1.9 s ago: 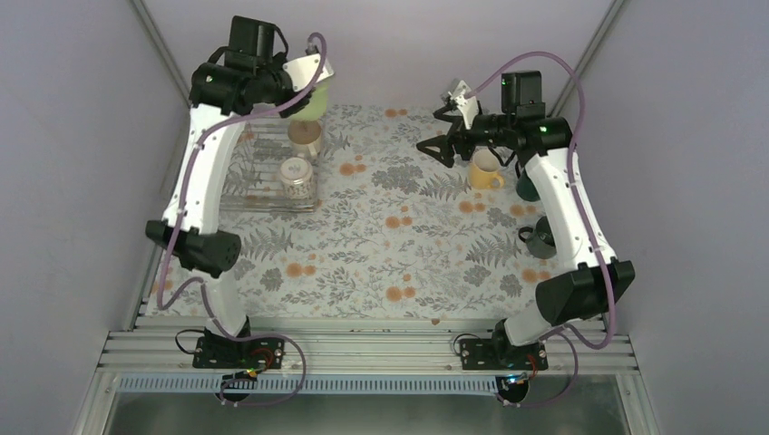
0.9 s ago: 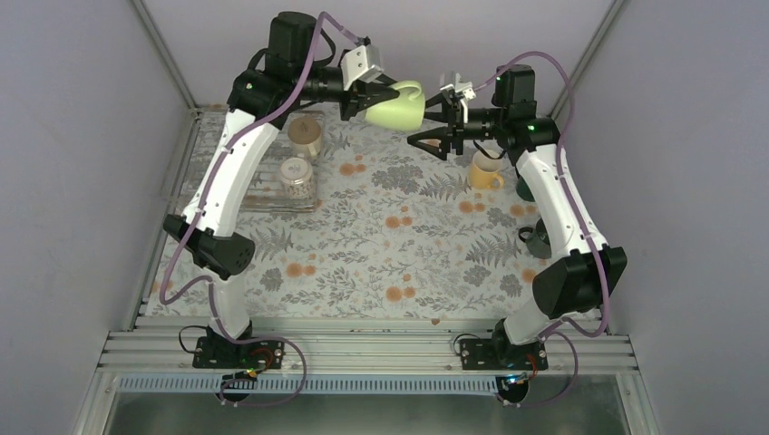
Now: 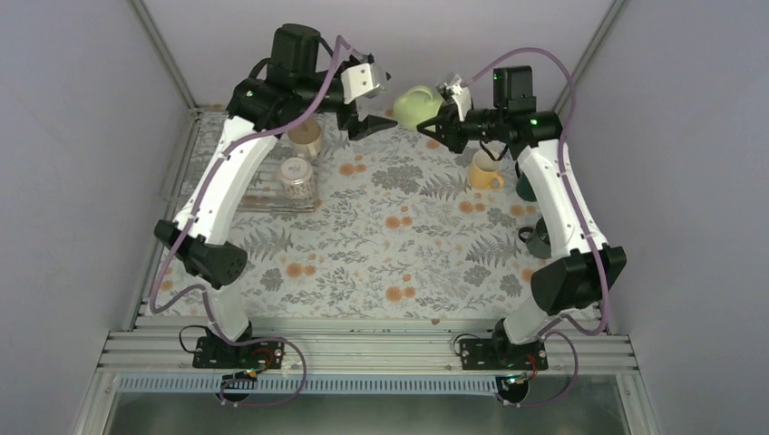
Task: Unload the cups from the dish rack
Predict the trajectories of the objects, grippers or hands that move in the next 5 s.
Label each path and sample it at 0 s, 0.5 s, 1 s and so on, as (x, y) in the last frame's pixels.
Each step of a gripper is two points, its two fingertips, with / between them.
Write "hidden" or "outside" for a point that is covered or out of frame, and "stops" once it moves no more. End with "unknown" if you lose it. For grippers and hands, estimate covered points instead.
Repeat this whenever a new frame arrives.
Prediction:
light green mug: (415, 107) (452, 168) (480, 216) (486, 219) stops
floral mug with orange interior: (297, 179) (297, 179) (297, 179) (297, 179) (297, 179) (297, 179) (297, 179) (287, 178) (283, 174) stops
robot's left gripper: (390, 79)/(396, 124) (325, 94)/(342, 137) (289, 111)/(308, 148) (287, 118)/(306, 154) (293, 120)/(311, 156) (297, 138)/(311, 173) (288, 151)/(301, 185) (251, 149)/(265, 184) (249, 119)/(267, 154) (282, 132)/(305, 156) (283, 141)/(308, 158)
robot's right gripper: (419, 127)/(420, 125) (460, 198)/(461, 197) (484, 237)/(485, 235) (488, 237)/(489, 235) (482, 235)/(496, 219) (477, 187)/(499, 165) (469, 202)/(489, 180) (465, 203)/(485, 181) (464, 202)/(484, 180) (464, 204)/(483, 183) (463, 211)/(482, 191)

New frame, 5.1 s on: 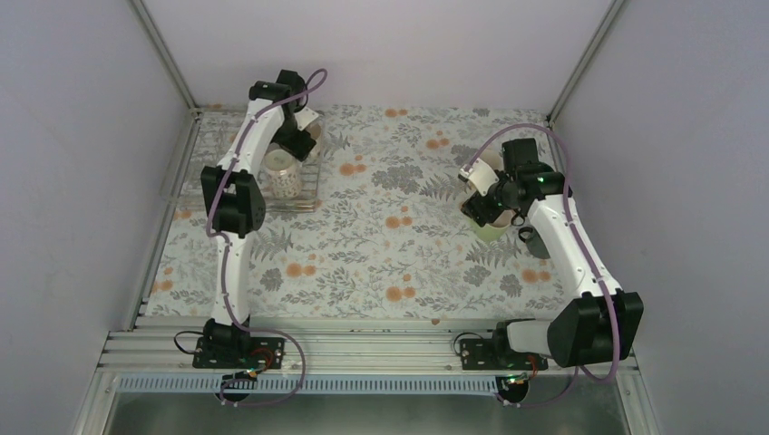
floral mug with orange interior: (282, 173) (276, 174) (273, 172) (314, 129) (352, 125) (374, 128) (383, 138) (387, 135) (401, 138) (432, 197) (431, 215)
robot's left gripper: (280, 143)/(305, 159) (290, 154)/(295, 157) (289, 150)/(294, 153) (328, 96)/(333, 102) (366, 89)/(369, 94) (381, 95)/(383, 100) (392, 104)/(393, 109) (394, 104)/(394, 110) (369, 80)/(385, 113) (301, 63)/(332, 98) (273, 92)/(303, 122)
robot's right gripper: (463, 211)/(482, 190) (462, 209)/(482, 188) (459, 206)/(479, 186) (427, 191)/(437, 165) (419, 186)/(418, 153) (412, 187)/(409, 157) (400, 167)/(397, 147) (399, 160)/(398, 158) (410, 159)/(411, 157) (438, 206)/(439, 205) (431, 229)/(432, 228)

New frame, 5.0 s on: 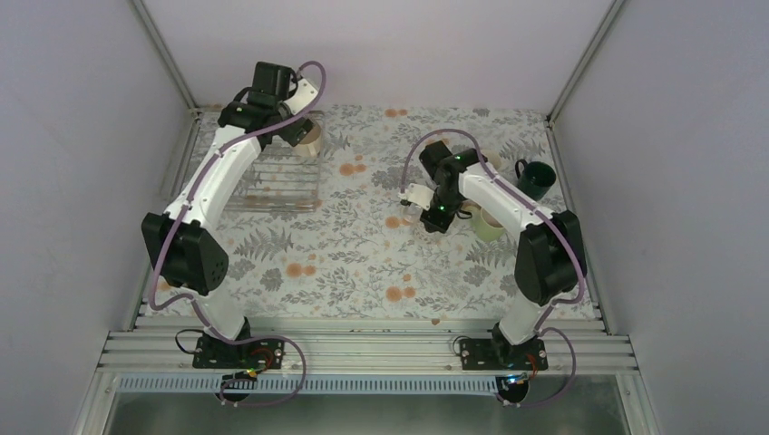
robot's left gripper: (272, 95)/(302, 124) (271, 110)/(299, 140) (286, 133)/(311, 159) (294, 126)/(320, 150) (288, 127)/(313, 152) (274, 133)/(298, 159) (292, 115)/(322, 133) (292, 128)/(322, 140) (279, 117)/(312, 128) (279, 124)/(311, 133) (277, 125)/(310, 133)
robot's right gripper: (430, 229)/(431, 227) (423, 217)/(432, 199) (420, 178)/(439, 148) (419, 177)/(439, 146) (416, 176)/(437, 144) (415, 177)/(436, 144) (416, 178)/(437, 146) (416, 181)/(437, 148) (412, 183)/(432, 152) stops

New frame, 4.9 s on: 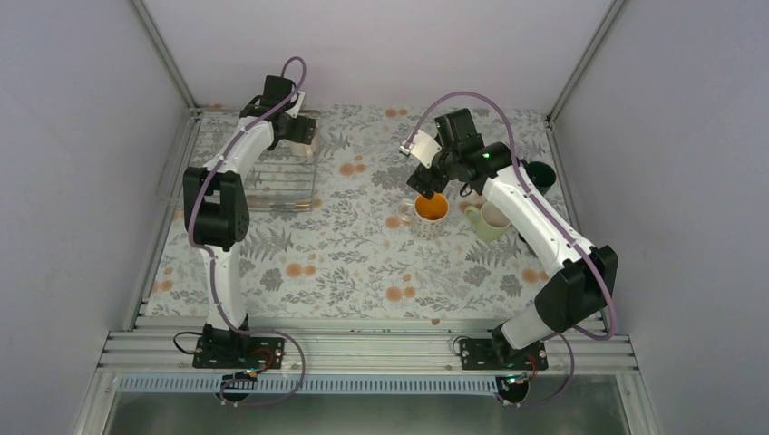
cream mug with brown base: (303, 137) (302, 137) (302, 137) (302, 135) (300, 135) (300, 133) (310, 74) (347, 76) (381, 93) (401, 98) (416, 99)
robot's left gripper: (277, 124)/(310, 132) (279, 128)/(312, 136) (280, 132)/(312, 140) (272, 146)/(304, 155) (287, 149)/(300, 153) (290, 151)/(295, 152) (282, 77)/(288, 79) (338, 105)/(341, 108) (379, 119)/(381, 122) (391, 120)/(393, 123) (407, 122)/(408, 126)
robot's right gripper: (409, 182)/(430, 151) (408, 183)/(429, 151) (408, 184)/(428, 152) (407, 184)/(427, 153) (407, 186)/(426, 155) (407, 189)/(426, 157) (389, 168)/(406, 132) (415, 122)/(415, 98) (426, 119)/(419, 100) (422, 123)/(414, 106) (416, 123)/(413, 117)

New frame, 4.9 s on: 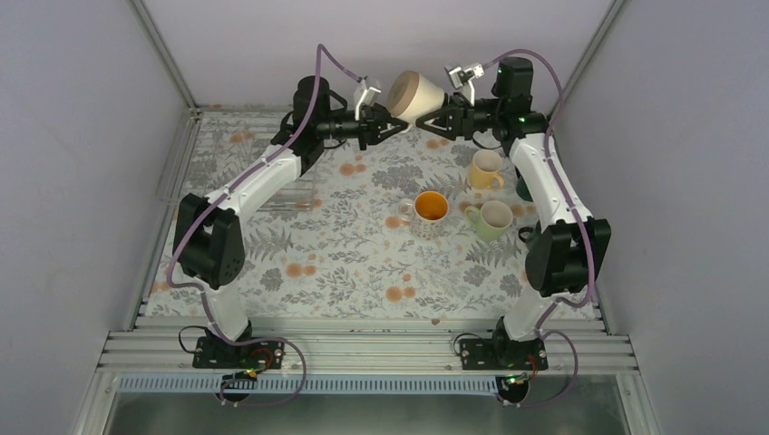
cream mug with brown base: (416, 99) (419, 101) (424, 104) (440, 128) (429, 154) (428, 164) stops
robot's left gripper: (406, 121)/(407, 125) (410, 120)/(413, 138) (348, 90)/(368, 120) (260, 100)/(298, 127) (222, 116)/(266, 139) (213, 130)/(258, 149) (219, 130)/(264, 149) (222, 144)/(266, 162) (203, 184)/(251, 190) (208, 210)/(253, 211) (207, 213)/(251, 212)
robot's right gripper: (417, 123)/(413, 115) (416, 125)/(415, 122) (414, 107)/(415, 106) (435, 137)/(437, 136) (421, 169)/(422, 167) (426, 179)/(427, 178) (423, 178)/(428, 172) (420, 162)/(442, 135) (459, 187)/(499, 166) (472, 212)/(514, 203) (462, 220)/(502, 209)

